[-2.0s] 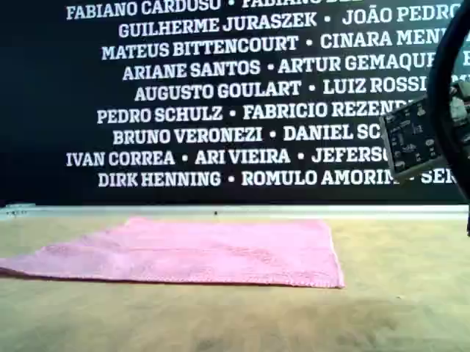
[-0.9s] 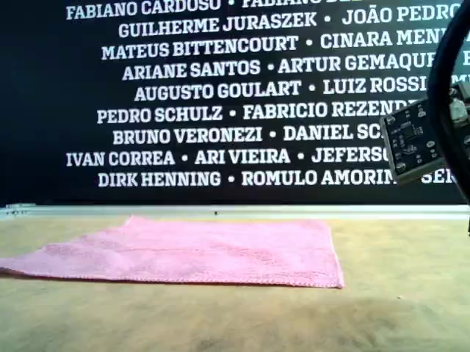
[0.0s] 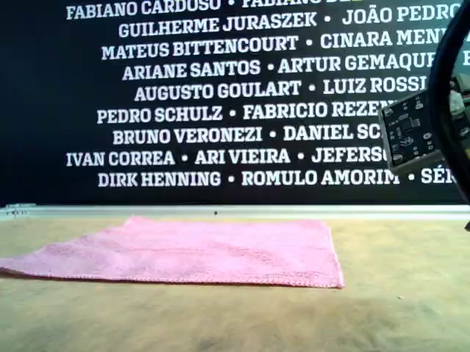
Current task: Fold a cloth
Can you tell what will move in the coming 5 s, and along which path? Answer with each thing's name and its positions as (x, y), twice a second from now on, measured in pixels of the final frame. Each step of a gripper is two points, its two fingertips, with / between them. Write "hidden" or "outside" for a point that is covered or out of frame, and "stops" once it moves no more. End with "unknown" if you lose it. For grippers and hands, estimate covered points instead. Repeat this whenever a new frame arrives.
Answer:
pink cloth: (200, 251) (200, 251) (200, 251) (200, 251) (199, 251) (198, 251) (197, 251) (196, 250) (195, 250) (190, 248) (181, 241)
left gripper: outside outside outside outside outside (0, 270)/(18, 242) (3, 270)/(22, 244) (8, 269)/(29, 249) (14, 269)/(25, 260) (15, 269)/(23, 259) outside
right gripper: (467, 230)/(464, 198) (467, 202)/(461, 169) (354, 233)/(334, 197) (352, 296)/(333, 258) (333, 287)/(317, 253) (329, 285)/(314, 252) (327, 283)/(311, 250) (322, 280)/(308, 248) (322, 279)/(314, 262) (325, 270)/(320, 258) (328, 244)/(324, 234)

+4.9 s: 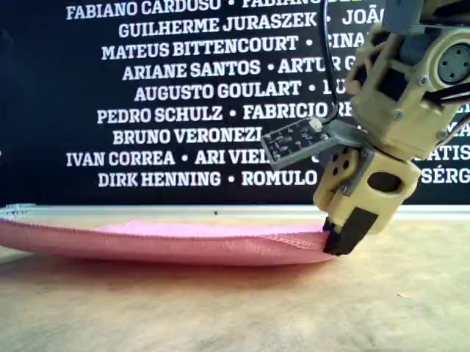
pink cloth: (180, 243) (184, 235) (204, 224) (219, 214) (217, 227) (214, 223) (214, 230) (211, 233) stops
left gripper: outside (12, 205)/(16, 199) (81, 219)/(85, 213) (114, 188)/(117, 184) (117, 208)/(120, 204) (105, 210)/(108, 205) (107, 223)/(110, 219) (109, 212)/(117, 190) (78, 139)/(88, 109) outside outside
right gripper: (330, 252)/(327, 241) (316, 213)/(314, 206) (308, 197)/(306, 191) (325, 185)/(323, 180) (323, 204)/(321, 199) (320, 208)/(318, 203) (328, 210)/(326, 205) (342, 207)/(337, 188) (365, 115)/(357, 89) (386, 60)/(378, 34) outside

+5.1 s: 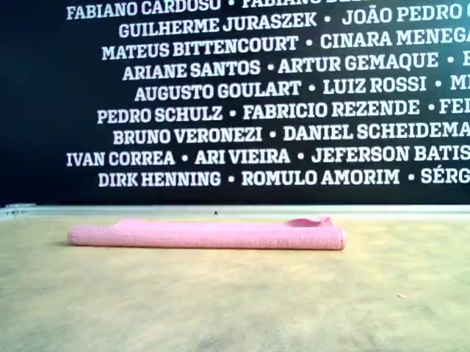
left gripper: outside outside outside outside outside (9, 185)/(23, 142) (37, 232)/(54, 193) (69, 246)/(84, 208) (90, 243)/(101, 208) (97, 242)/(105, 215) (96, 244)/(103, 225)
right gripper: outside (422, 102)/(410, 91) (419, 132)/(409, 122) (416, 162)/(409, 153) (413, 144)/(406, 134) (381, 187)/(370, 158) (350, 238)/(341, 209) (339, 253)/(332, 223) (335, 250)/(329, 219) (333, 248)/(327, 222) (336, 249)/(330, 231)

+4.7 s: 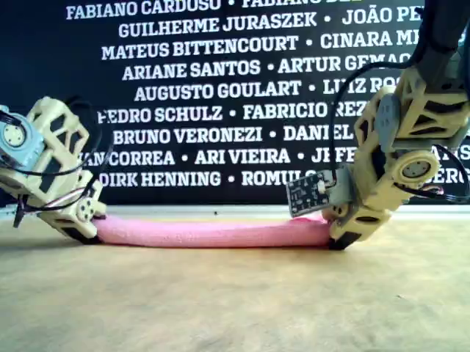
pink cloth: (213, 233) (213, 236) (213, 238) (211, 241) (205, 244) (199, 247) (196, 252) (195, 258) stops
left gripper: (98, 242)/(105, 219) (95, 246)/(102, 228) (92, 250)/(99, 237) (79, 255)/(86, 245) (50, 261)/(56, 251) (22, 267)/(27, 258) outside outside outside outside outside
right gripper: (333, 248)/(326, 226) (337, 250)/(332, 234) (341, 253)/(338, 242) (345, 253)/(343, 245) (348, 250)/(345, 242) (351, 246)/(348, 239) (360, 254)/(354, 240) (373, 268)/(364, 244) (408, 207)/(400, 174) (424, 135)/(417, 121) (427, 129)/(421, 121)

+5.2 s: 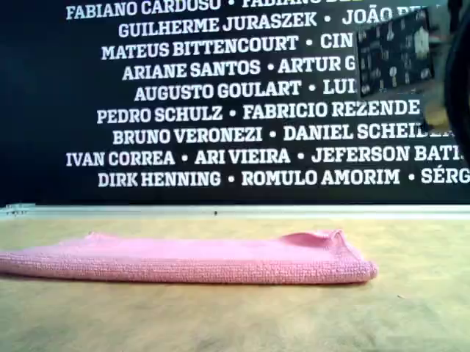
pink cloth: (195, 259) (195, 259) (193, 259) (191, 259) (190, 259) (174, 253) (141, 242) (114, 238) (103, 243) stops
right gripper: (428, 133)/(422, 125) (375, 241)/(363, 205) (363, 287)/(350, 249) (356, 285)/(345, 255) (350, 284)/(345, 266) (270, 216)/(266, 208) (142, 188)/(138, 182) (56, 183)/(52, 177) (32, 226)/(28, 220) (32, 231)/(26, 224) (65, 176)/(54, 159)

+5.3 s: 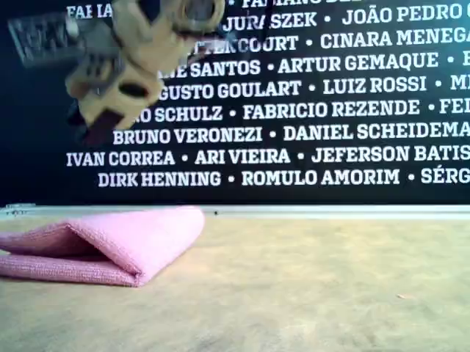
right gripper: (85, 144)/(71, 120) (198, 107)/(187, 85) (311, 71)/(303, 49) (388, 87)/(381, 69) (431, 127)/(424, 114) (437, 135)/(430, 123) (446, 180)/(439, 164) (455, 226)/(448, 206) (459, 244)/(452, 222) stops

